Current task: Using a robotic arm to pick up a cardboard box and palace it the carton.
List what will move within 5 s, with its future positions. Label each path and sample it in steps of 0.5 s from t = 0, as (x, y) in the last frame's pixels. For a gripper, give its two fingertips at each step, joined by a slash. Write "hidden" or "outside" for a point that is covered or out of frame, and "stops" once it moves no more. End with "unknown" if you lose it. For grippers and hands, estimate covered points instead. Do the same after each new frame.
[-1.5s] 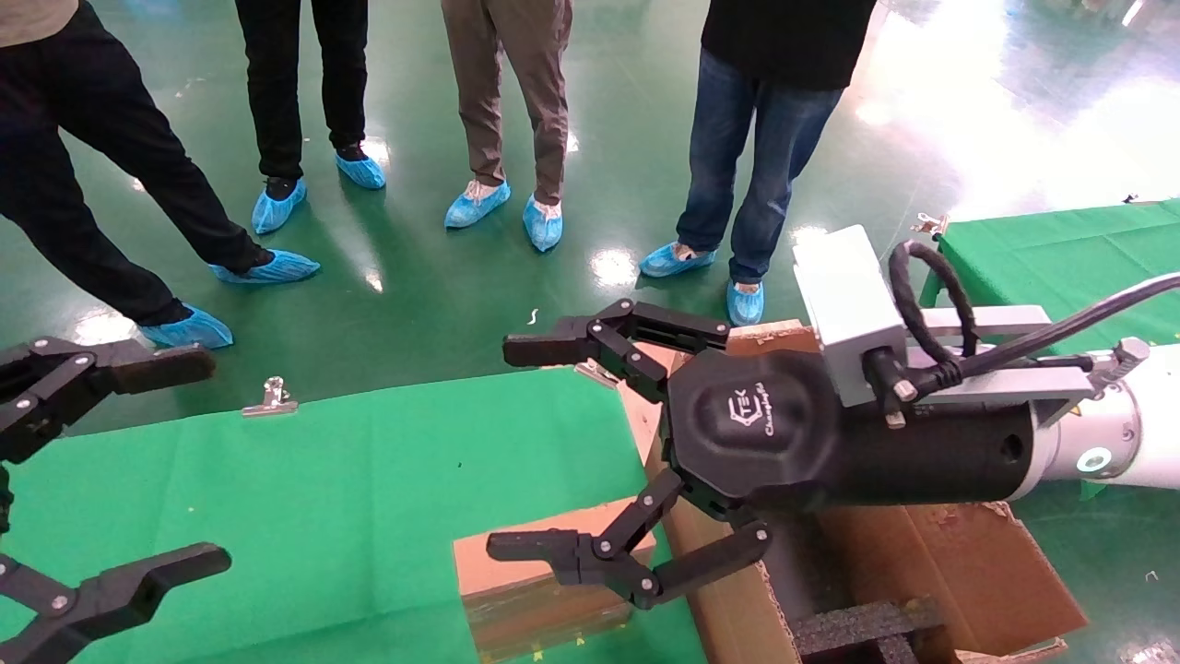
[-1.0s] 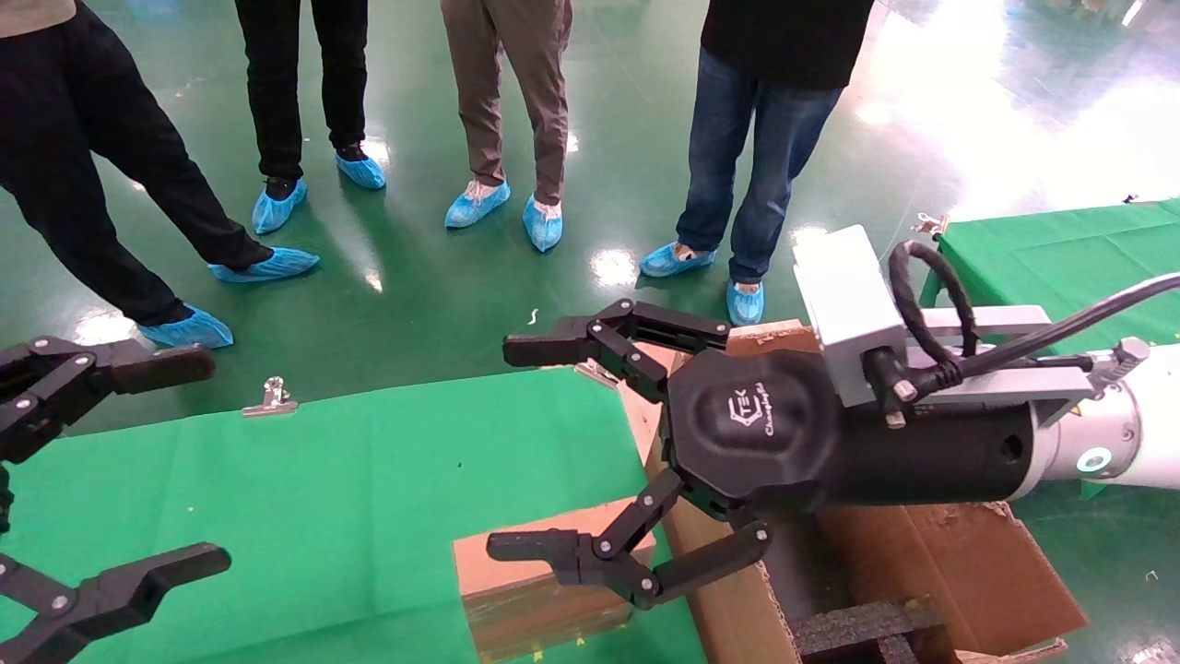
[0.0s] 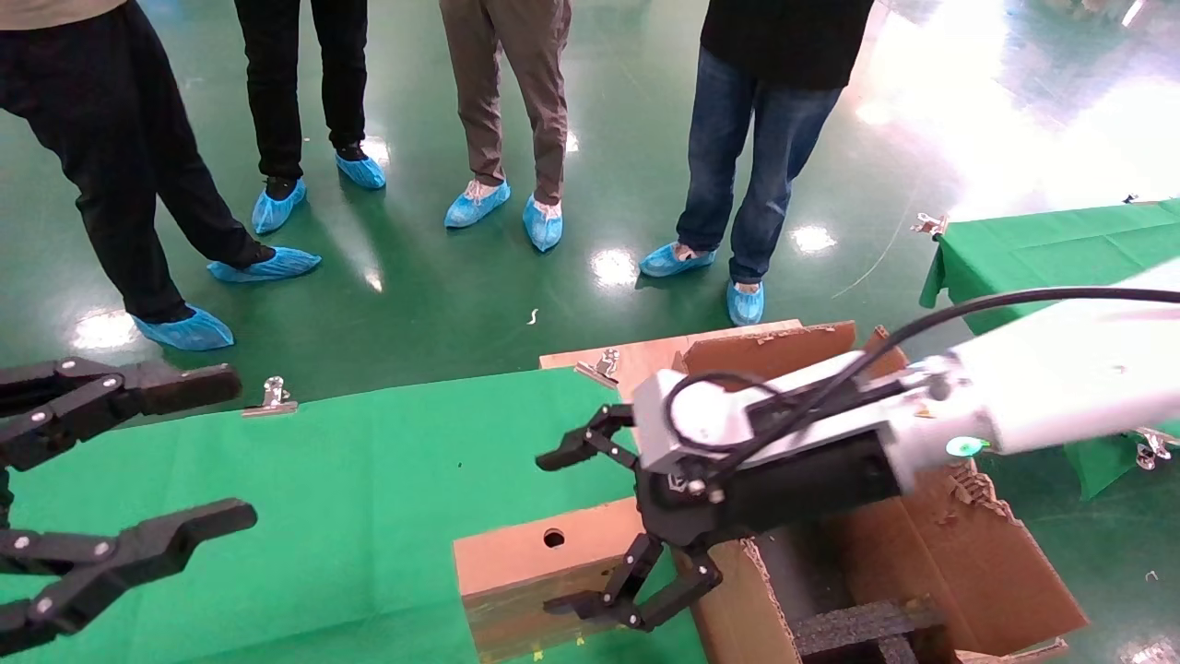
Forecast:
small brown cardboard box: (551, 581) (551, 581) (551, 581) (551, 581) (551, 589) (551, 598) (566, 444) (580, 291) (695, 276) (830, 321) (879, 420)
robot's left gripper: (85, 562)/(78, 419) (107, 513)/(103, 450) (111, 487)/(110, 472) (111, 486)/(110, 472) (108, 510)/(103, 451) (86, 558)/(79, 420) (63, 590)/(57, 405) stops
robot's right gripper: (549, 595)/(542, 478) (566, 597)/(545, 500) (590, 601)/(556, 515) (596, 604)/(561, 522) (588, 600)/(559, 531) (576, 587)/(561, 550) (552, 497)/(547, 476) (584, 283)/(583, 264) (680, 232)/(681, 214) (849, 290)/(852, 273) (881, 396)/(883, 380)

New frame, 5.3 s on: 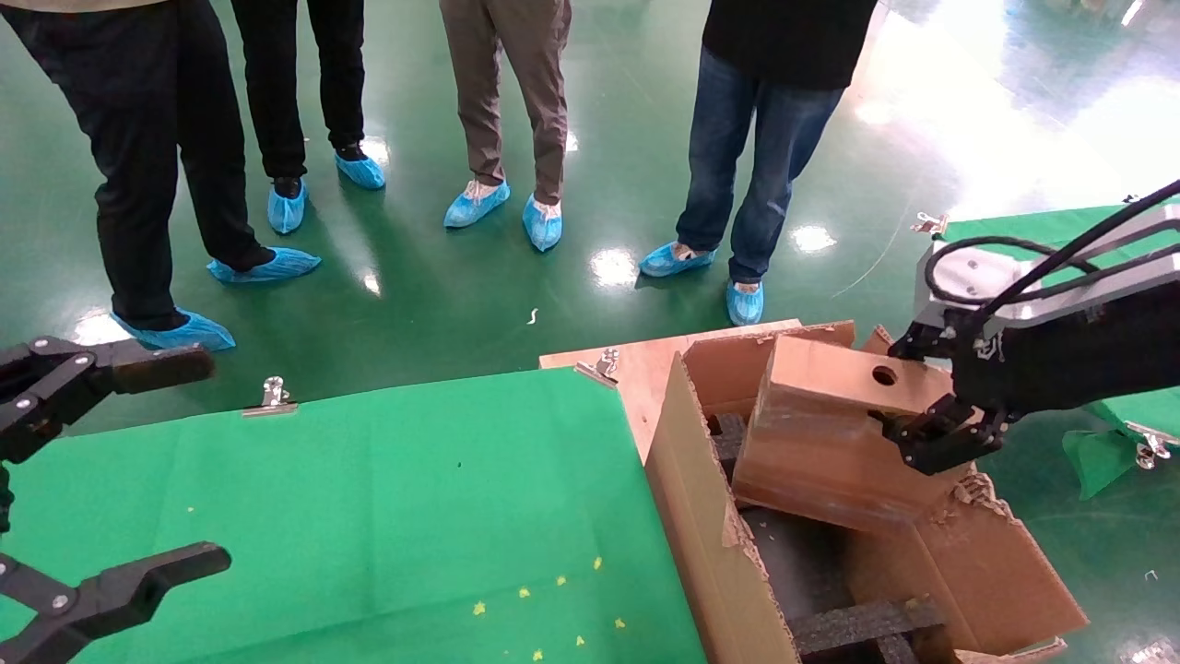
small brown cardboard box: (854, 433) (859, 437) (931, 457) (934, 471) (937, 485) (929, 486) (921, 487) (910, 490) (898, 504) (894, 523) (890, 537)
robot's right gripper: (869, 409)/(871, 393) (891, 407)/(895, 391) (938, 425)/(946, 414) (958, 442)/(970, 436) (952, 444)/(966, 440) (956, 430)/(969, 426) (941, 446)/(955, 443) (921, 456)/(933, 453) (903, 478)/(915, 475) (900, 514)/(912, 510) (892, 540)/(903, 536)

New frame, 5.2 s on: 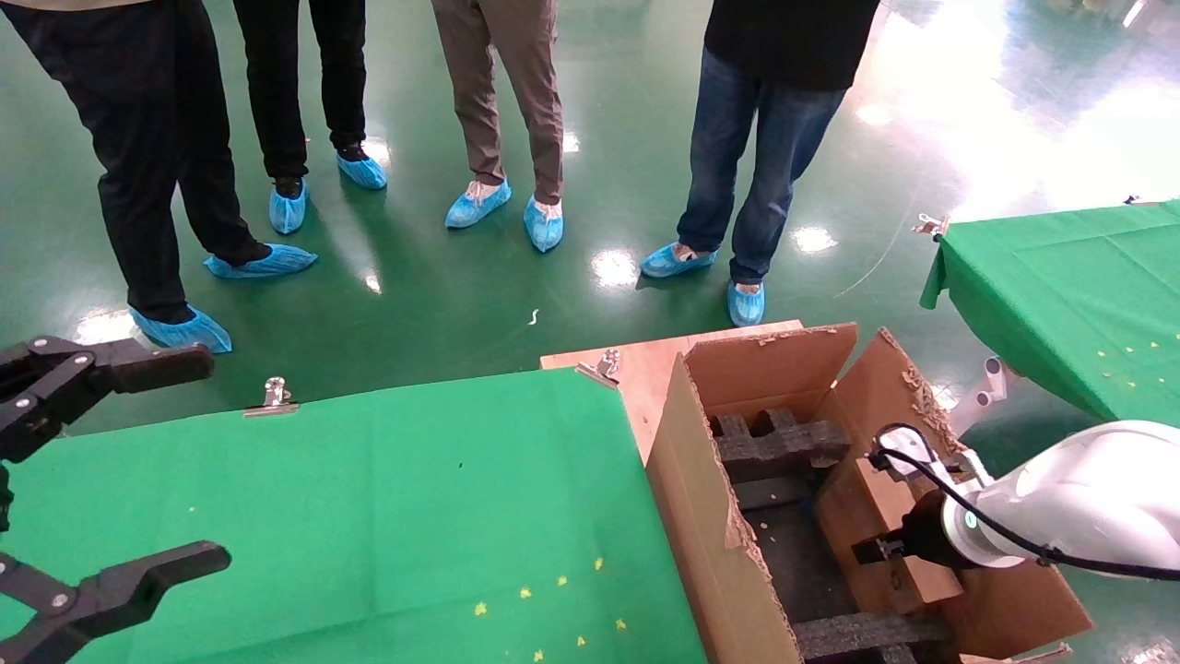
small brown cardboard box: (889, 540) (885, 544) (871, 543) (856, 542) stops
robot's right gripper: (887, 546)/(898, 542) (881, 556)/(891, 552) (877, 551)/(891, 545) (870, 529)/(904, 515) (850, 463)/(904, 442) (789, 324)/(849, 296) (745, 284)/(804, 252) (718, 311)/(772, 276) (636, 376)/(680, 326) (561, 438)/(594, 363) (510, 492)/(529, 377)

